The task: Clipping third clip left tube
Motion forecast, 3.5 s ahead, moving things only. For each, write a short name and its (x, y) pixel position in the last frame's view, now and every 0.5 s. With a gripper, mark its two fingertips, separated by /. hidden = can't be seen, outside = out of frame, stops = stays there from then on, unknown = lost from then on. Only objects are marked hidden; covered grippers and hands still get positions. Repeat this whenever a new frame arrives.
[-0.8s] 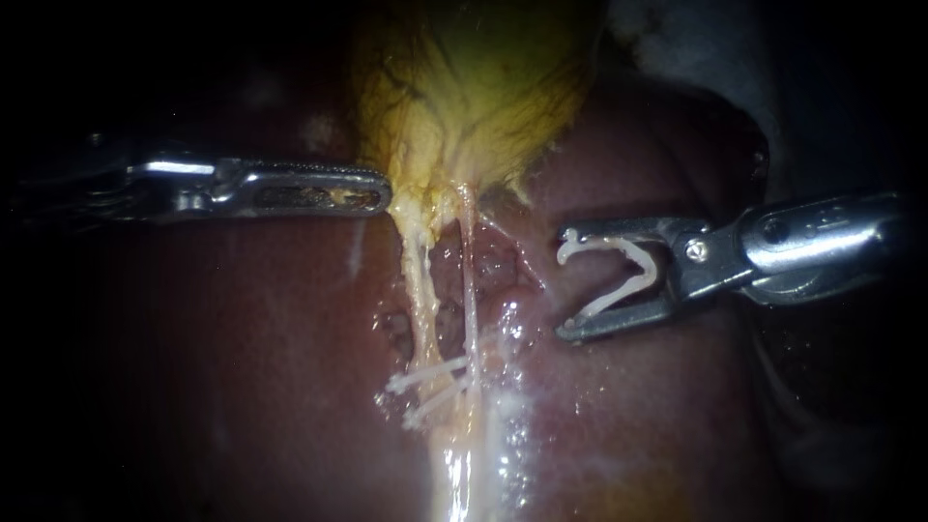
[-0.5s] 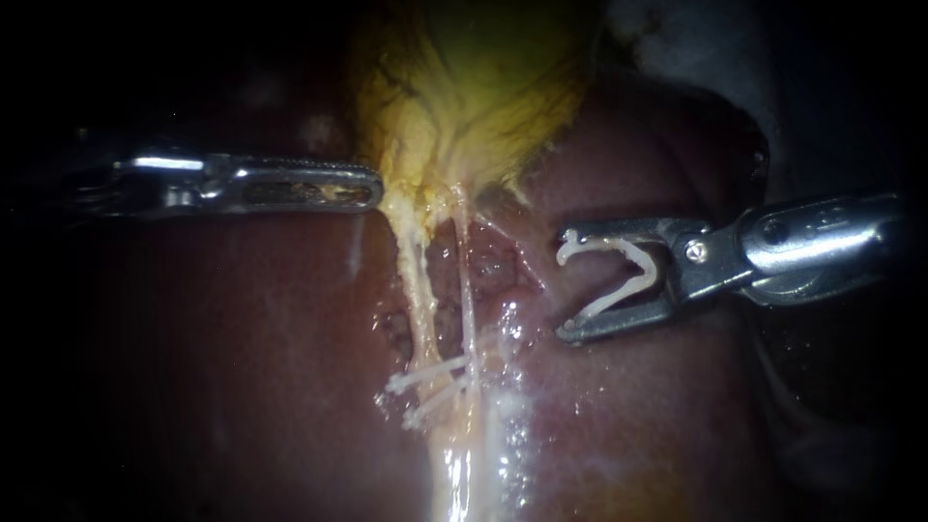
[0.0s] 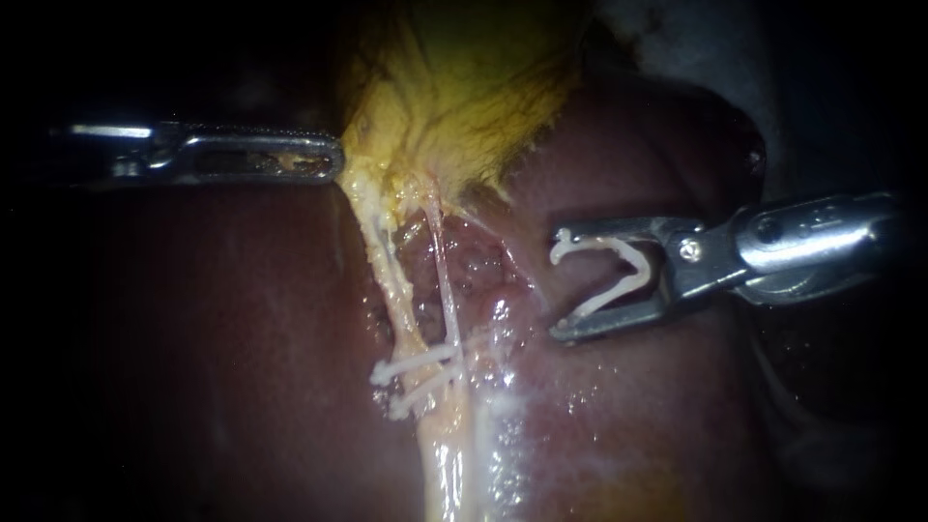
white surgical clip: (602, 274) (546, 298) (491, 322) (451, 331) (420, 335) (400, 319) (390, 307) (386, 307)
right gripper: (554, 233)/(551, 335) (500, 264)/(500, 353) (445, 294)/(450, 371) (401, 311)/(416, 375) (373, 319)/(387, 380) (355, 302)/(360, 359) (343, 296)/(343, 335) (336, 303)/(335, 329)

